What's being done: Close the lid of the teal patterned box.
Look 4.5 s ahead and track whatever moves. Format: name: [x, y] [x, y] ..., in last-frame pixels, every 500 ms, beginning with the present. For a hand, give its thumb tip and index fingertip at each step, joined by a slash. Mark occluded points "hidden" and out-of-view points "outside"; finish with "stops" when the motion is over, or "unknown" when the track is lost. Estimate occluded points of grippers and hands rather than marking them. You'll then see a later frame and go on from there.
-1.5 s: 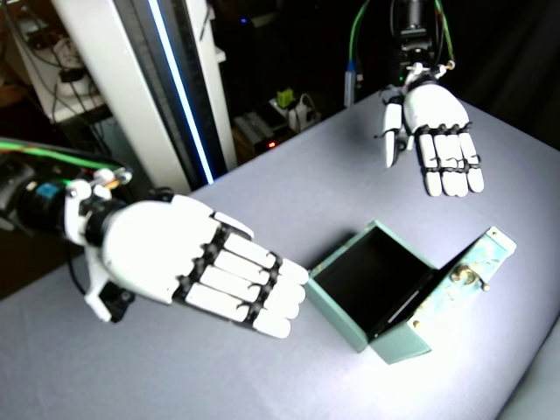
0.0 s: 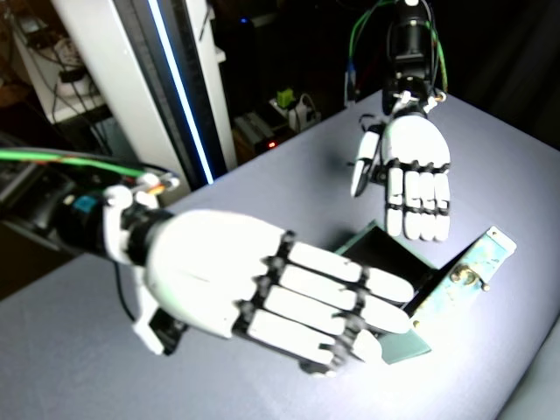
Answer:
teal patterned box: [408, 290] [408, 290] [408, 290] [407, 289] [401, 283] [394, 278] [386, 274] [384, 274] [382, 276] [380, 279]
left robot hand: [322, 261]/[411, 293] [347, 269]/[439, 310] [372, 276]/[466, 327] [389, 279]/[482, 336] [373, 264]/[451, 316] [356, 249]/[422, 295] [336, 239]/[400, 273] [324, 232]/[380, 273] [304, 230]/[360, 274] [283, 228]/[339, 276]
right robot hand: [354, 195]/[394, 234] [356, 201]/[394, 243] [357, 206]/[394, 251] [358, 210]/[395, 256] [361, 206]/[394, 248] [361, 201]/[393, 240] [355, 194]/[387, 228] [358, 192]/[386, 221] [365, 181]/[385, 208] [373, 170]/[384, 194]

